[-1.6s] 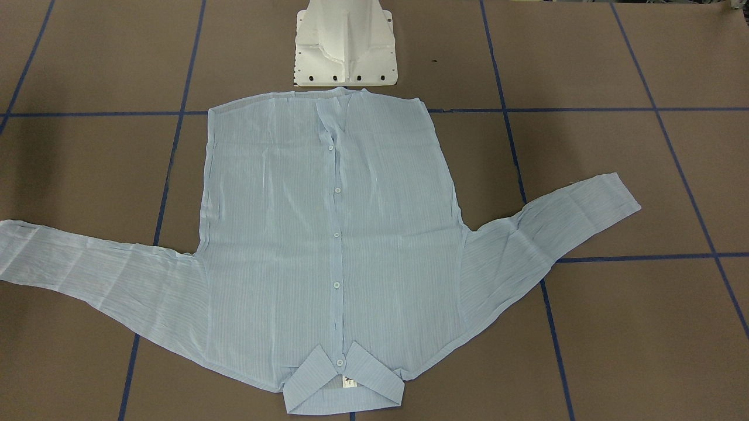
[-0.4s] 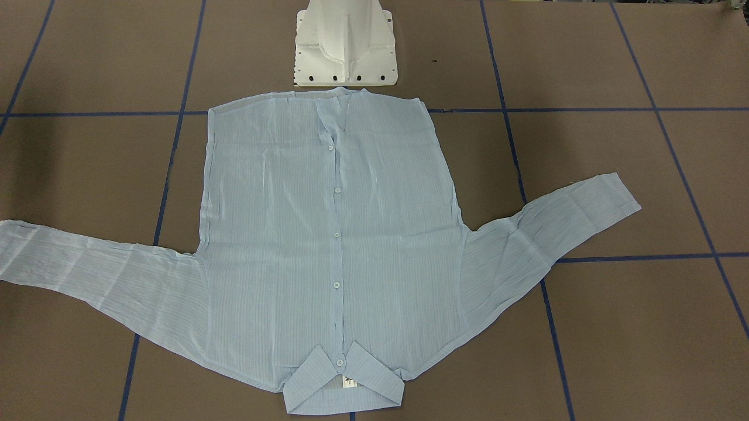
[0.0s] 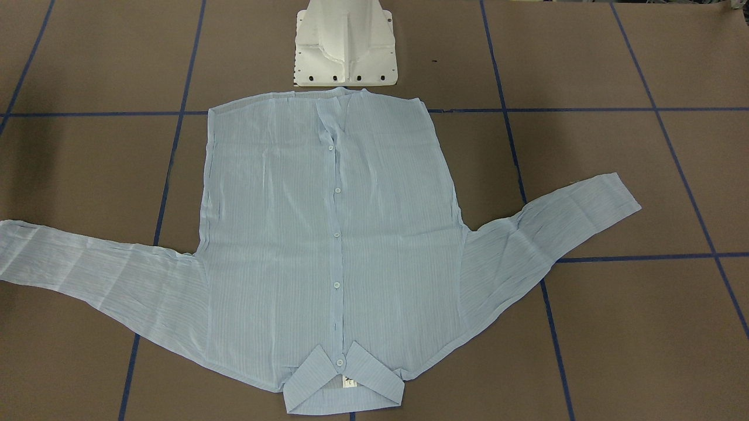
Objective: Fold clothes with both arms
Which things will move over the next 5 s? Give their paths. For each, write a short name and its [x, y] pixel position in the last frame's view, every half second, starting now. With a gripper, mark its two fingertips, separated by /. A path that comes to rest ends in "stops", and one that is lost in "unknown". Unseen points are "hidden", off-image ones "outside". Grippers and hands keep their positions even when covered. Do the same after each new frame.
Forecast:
robot's right gripper: outside outside outside outside outside outside outside outside outside outside [37, 269]/[36, 268]

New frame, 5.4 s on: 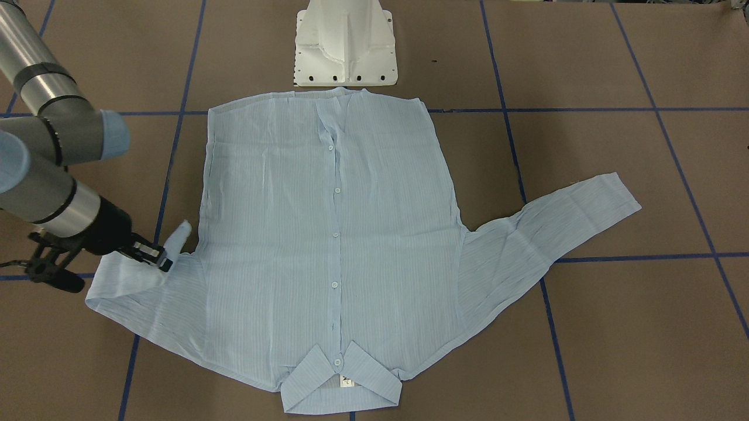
robot's left gripper: outside outside outside outside/[748, 154] outside/[718, 162] [724, 190]/[683, 183] [683, 203]/[650, 198] [651, 203]/[622, 199] [646, 204]/[618, 202] [640, 204]/[614, 202] [625, 205]/[620, 205]
robot's right gripper: [163, 268]/[163, 267] [312, 278]/[311, 278] [388, 272]/[387, 272] [407, 270]/[401, 268] [431, 265]/[400, 254] [409, 242]/[370, 227] [350, 211]/[314, 198] [343, 210]/[307, 197] stops

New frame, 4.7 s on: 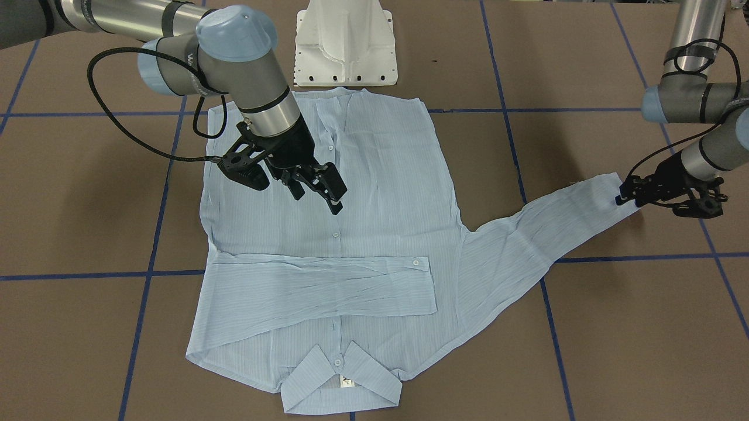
light blue button-up shirt: [353, 244] [352, 244] [347, 245] [341, 247] [335, 248] stops
robot's left gripper: [635, 204]/[616, 202] [616, 205]/[616, 205] [572, 210]/[571, 210] [433, 214]/[433, 214] [327, 241]/[326, 241] [291, 240]/[288, 240] [300, 194]/[266, 195] [366, 144]/[328, 133] [373, 143]/[336, 131] stops
robot's right gripper: [337, 212]/[302, 198] [338, 211]/[303, 198] [306, 217]/[271, 205] [241, 236]/[204, 224] [176, 251]/[135, 240] [155, 248]/[114, 239] [180, 215]/[145, 205] [214, 164]/[186, 151] [230, 138]/[206, 124] [229, 127]/[206, 113] [224, 121]/[211, 113]

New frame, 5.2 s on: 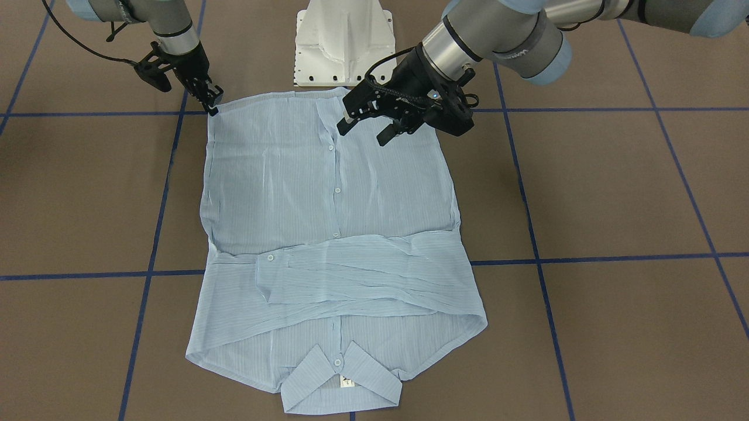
light blue button-up shirt: [334, 249] [334, 247] [334, 245] [334, 244] [334, 243] [334, 243] [333, 240] [330, 230] [328, 219] [327, 221] [329, 243]
robot's left gripper: [377, 144]/[341, 133] [380, 133]/[346, 126] [431, 99]/[402, 101] [439, 98]/[414, 102] [432, 100]/[412, 103] [426, 102]/[418, 103] [422, 96]/[422, 96] [421, 89]/[421, 89] [415, 44]/[415, 44] [416, 62]/[415, 62] [445, 146]/[444, 146]
robot's right gripper: [216, 115]/[212, 113] [215, 104]/[215, 104] [218, 92]/[218, 92] [220, 90]/[219, 90] [219, 90]/[219, 90] [219, 90]/[219, 90] [219, 90]/[219, 90] [220, 86]/[220, 86] [209, 59]/[209, 59] [185, 91]/[185, 91] [187, 167]/[187, 167]

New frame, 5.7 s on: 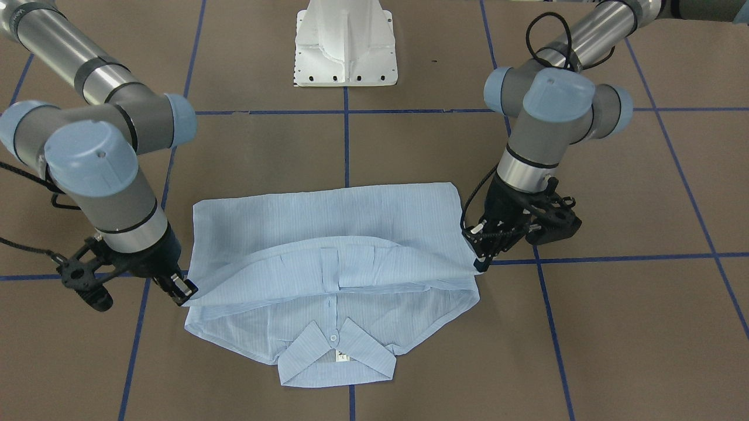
light blue button-up shirt: [331, 274] [333, 279] [333, 281] [332, 281] [331, 281] [331, 281] [329, 275] [327, 269] [325, 262] [307, 205] [298, 178]
robot's left gripper: [480, 269]/[479, 269] [484, 317]/[483, 318] [490, 324]/[486, 325] [504, 317]/[478, 322] [508, 310]/[482, 313] [510, 307]/[484, 310] [512, 305]/[487, 308] [513, 305]/[487, 308] [513, 304]/[488, 307] [514, 275]/[489, 275] [508, 225]/[485, 223]
robot's right gripper: [183, 299]/[183, 299] [194, 342]/[193, 342] [195, 352]/[194, 351] [205, 342]/[185, 325] [210, 263]/[185, 242] [214, 239]/[189, 219] [212, 234]/[195, 220] [202, 213]/[202, 213] [208, 171]/[208, 171] [241, 85]/[241, 84] [256, 48]/[246, 44]

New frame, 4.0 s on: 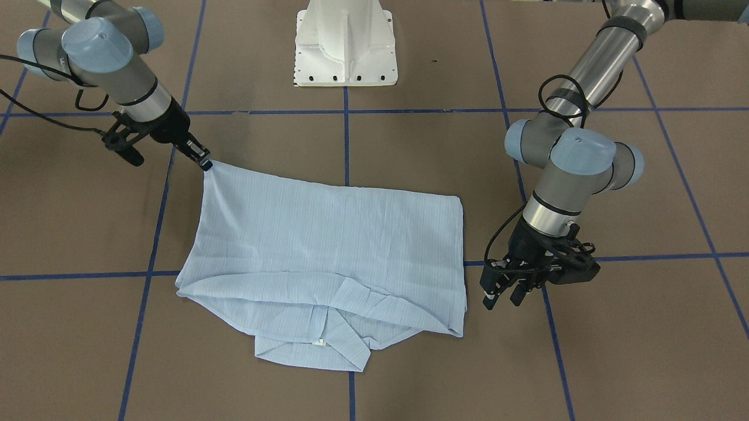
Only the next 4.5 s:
light blue button-up shirt: [325, 262] [307, 204] [298, 178] [297, 177] [297, 177] [306, 186] [326, 209] [346, 232] [355, 242] [355, 242]
robot's left gripper: [513, 304]/[488, 307] [514, 273]/[489, 273] [507, 224]/[484, 222] [454, 184]/[432, 185] [431, 174]/[409, 177] [426, 176]/[408, 179] [420, 197]/[420, 197] [441, 294]/[440, 294] [444, 326]/[433, 328] [475, 265]/[441, 264]
robot's right gripper: [209, 169]/[209, 169] [242, 83]/[241, 83] [256, 49]/[245, 44] [253, 75]/[225, 61] [244, 88]/[218, 73] [244, 89]/[218, 74] [244, 90]/[218, 75] [245, 90]/[218, 75] [259, 103]/[233, 89] [283, 115]/[249, 110]

